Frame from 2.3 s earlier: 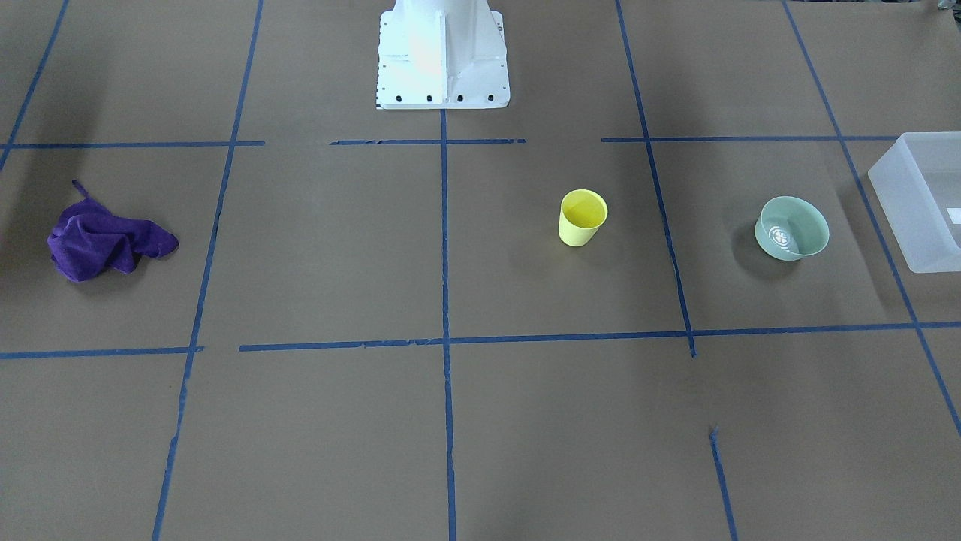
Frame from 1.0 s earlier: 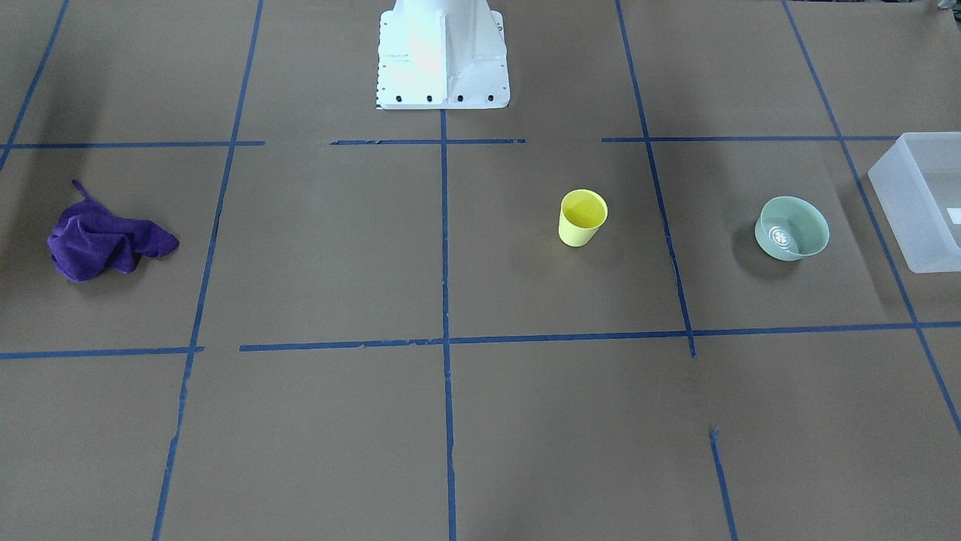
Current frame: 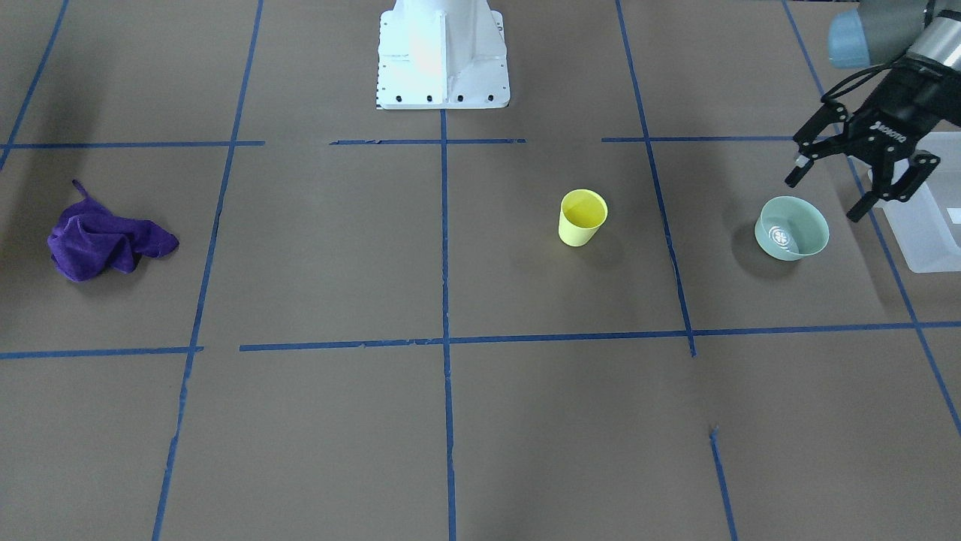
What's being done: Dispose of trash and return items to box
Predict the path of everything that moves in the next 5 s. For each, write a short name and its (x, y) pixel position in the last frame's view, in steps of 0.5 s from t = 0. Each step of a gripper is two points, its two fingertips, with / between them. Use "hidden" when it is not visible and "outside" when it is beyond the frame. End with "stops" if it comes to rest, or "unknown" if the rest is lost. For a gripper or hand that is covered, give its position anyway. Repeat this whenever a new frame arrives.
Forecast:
yellow plastic cup: (583, 218) (583, 218) (583, 218) (585, 216) (589, 214) (594, 211) (747, 208) (853, 206) hidden hidden (959, 174)
robot's left gripper: (853, 219)/(794, 188) (723, 216)/(670, 201) (634, 197)/(585, 202) (619, 203)/(579, 209) (606, 222)/(582, 225) (604, 218)/(602, 218) (749, 226)/(746, 226) outside outside outside outside

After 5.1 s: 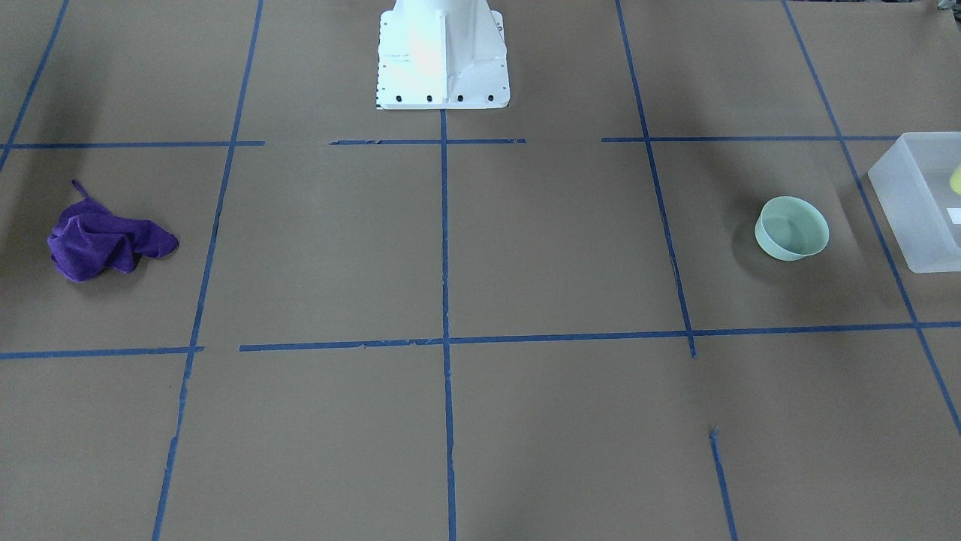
yellow plastic cup: (959, 174) (939, 167) (929, 181) (924, 188) stops
purple cloth: (105, 240) (105, 240) (105, 240) (105, 240) (105, 240) (105, 240) (105, 240) (105, 240) (106, 242) (97, 245) (58, 253)
robot's left gripper: outside (956, 183)/(954, 182) (951, 182)/(938, 174) outside/(934, 172) outside/(935, 178) outside/(959, 169) outside outside outside stops
robot's right gripper: outside outside outside outside outside outside outside (66, 208)/(3, 218) (103, 228)/(41, 240) (110, 241)/(83, 246) (70, 249)/(66, 249)

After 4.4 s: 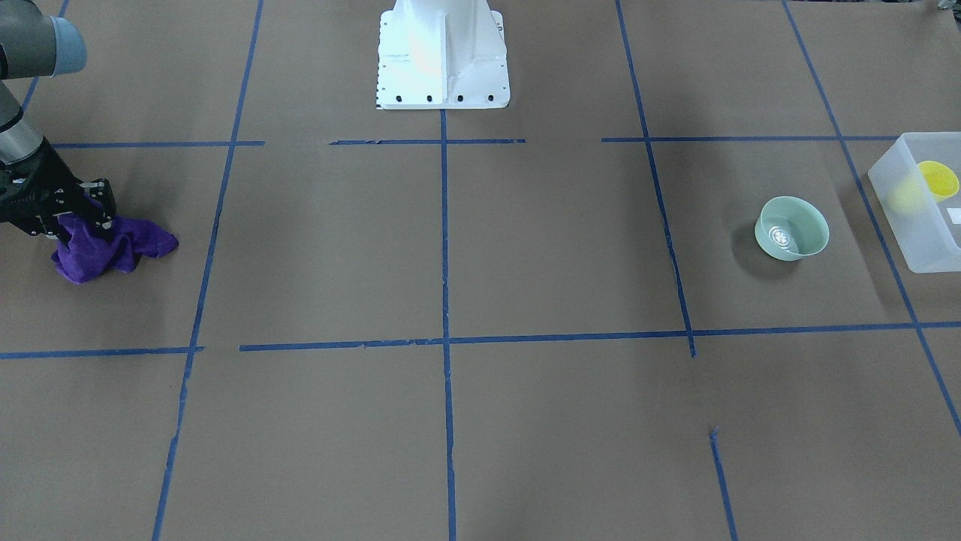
purple cloth: (107, 243) (68, 251) (44, 255) hidden hidden hidden hidden hidden hidden hidden hidden
pale green bowl: (791, 228) (791, 228) (791, 228) (791, 228) (791, 228) (791, 228) (791, 228) (791, 228) (782, 223) (771, 218) (768, 208)
robot's left gripper: outside outside outside outside outside outside/(945, 203) (923, 266)/(860, 235) (876, 252)/(821, 229) (837, 247)/(788, 225) (815, 249)/(784, 235) (786, 224)/(785, 223)
robot's right gripper: (113, 238)/(73, 246) (91, 245)/(88, 246) outside outside outside outside outside outside stops

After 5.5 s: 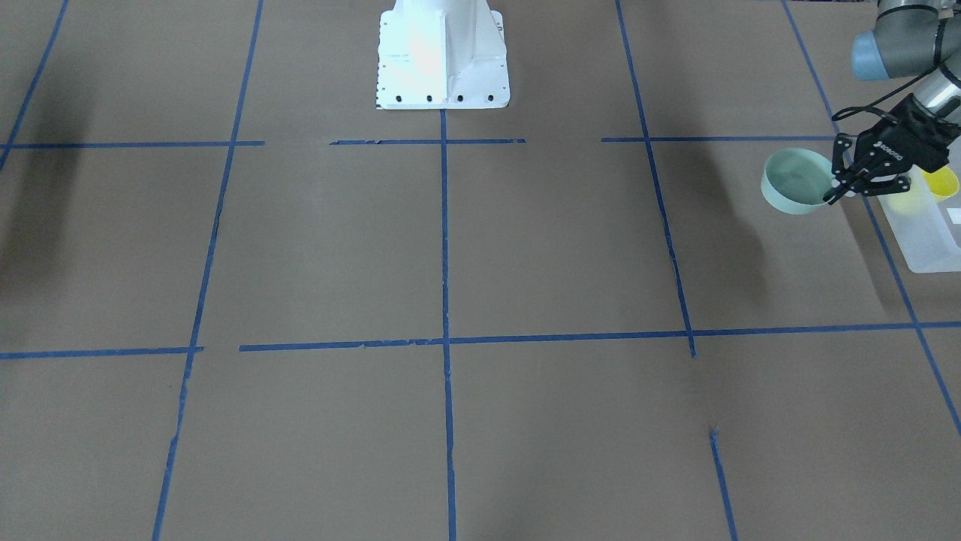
pale green bowl: (800, 180) hidden hidden hidden (959, 218) stops
robot's left gripper: (829, 201)/(828, 201) outside outside outside outside outside outside outside outside outside outside

